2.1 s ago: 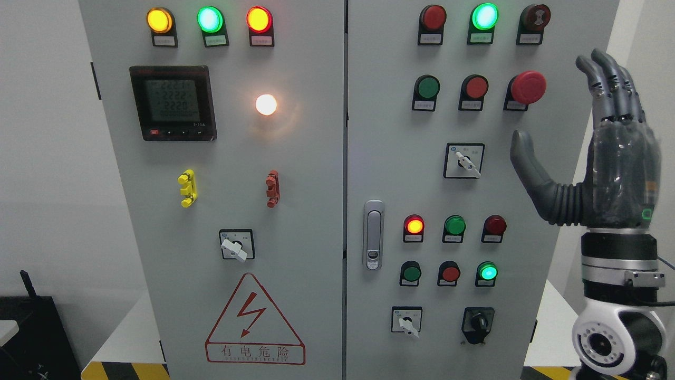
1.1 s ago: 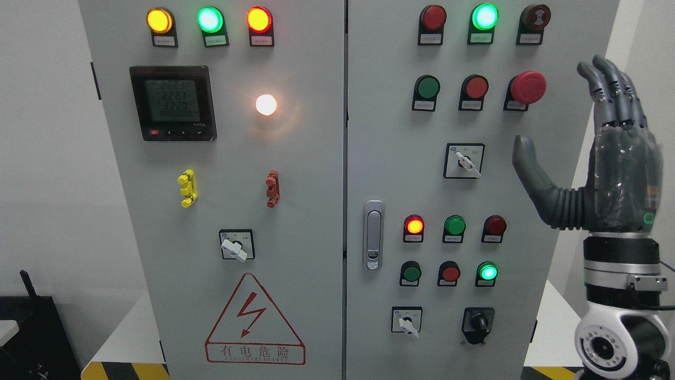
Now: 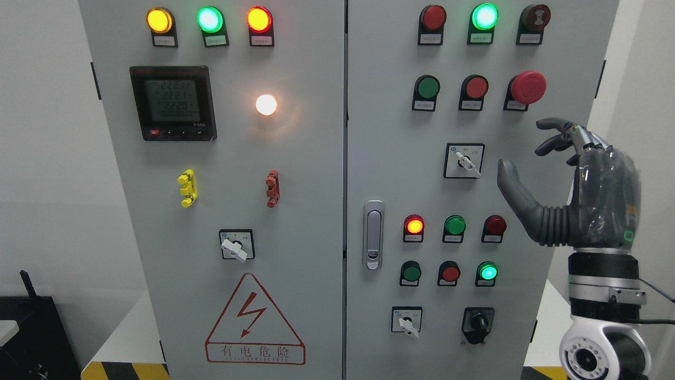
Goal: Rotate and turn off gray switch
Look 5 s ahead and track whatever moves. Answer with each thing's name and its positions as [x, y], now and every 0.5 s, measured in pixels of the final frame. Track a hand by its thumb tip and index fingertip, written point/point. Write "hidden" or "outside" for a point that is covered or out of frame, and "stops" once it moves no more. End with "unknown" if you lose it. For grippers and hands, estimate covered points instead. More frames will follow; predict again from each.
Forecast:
gray five-fingered robot hand: [504, 163]/[539, 125] [486, 175]/[517, 155] [475, 175]/[507, 161] [466, 172]/[499, 161] [456, 171]/[490, 161] [454, 171]/[488, 162] [454, 170]/[488, 163] [454, 168]/[488, 164] [451, 168]/[484, 166] [448, 168]/[480, 167] [447, 166]/[478, 166]

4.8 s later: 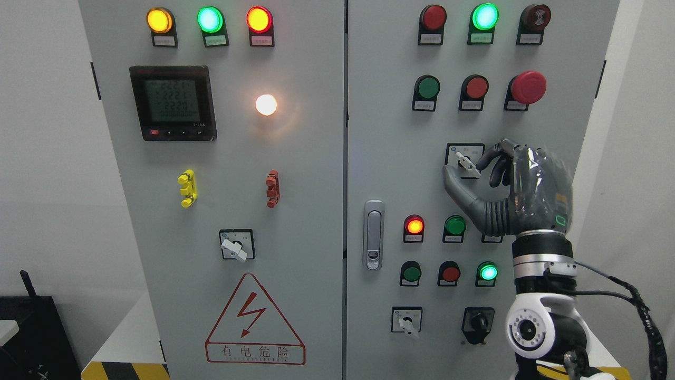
gray five-fingered robot hand: [447, 167]/[479, 167] [447, 165]/[477, 165] [446, 165]/[478, 165] [448, 163]/[477, 166] [449, 161]/[477, 167] [451, 159]/[477, 168] [451, 159]/[477, 169] [451, 158]/[477, 170] [452, 156]/[477, 170] [457, 154]/[475, 172] [459, 153]/[475, 172]

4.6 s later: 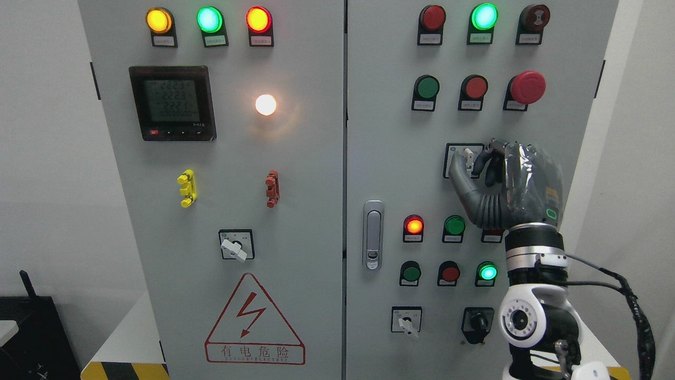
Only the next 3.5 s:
gray five-fingered robot hand: [458, 154]/[475, 172] [460, 153]/[476, 173] [462, 152]/[477, 173] [463, 155]/[480, 172] [469, 159]/[488, 175] [472, 171]/[489, 171] [477, 193]/[497, 164] [489, 223]/[524, 161]

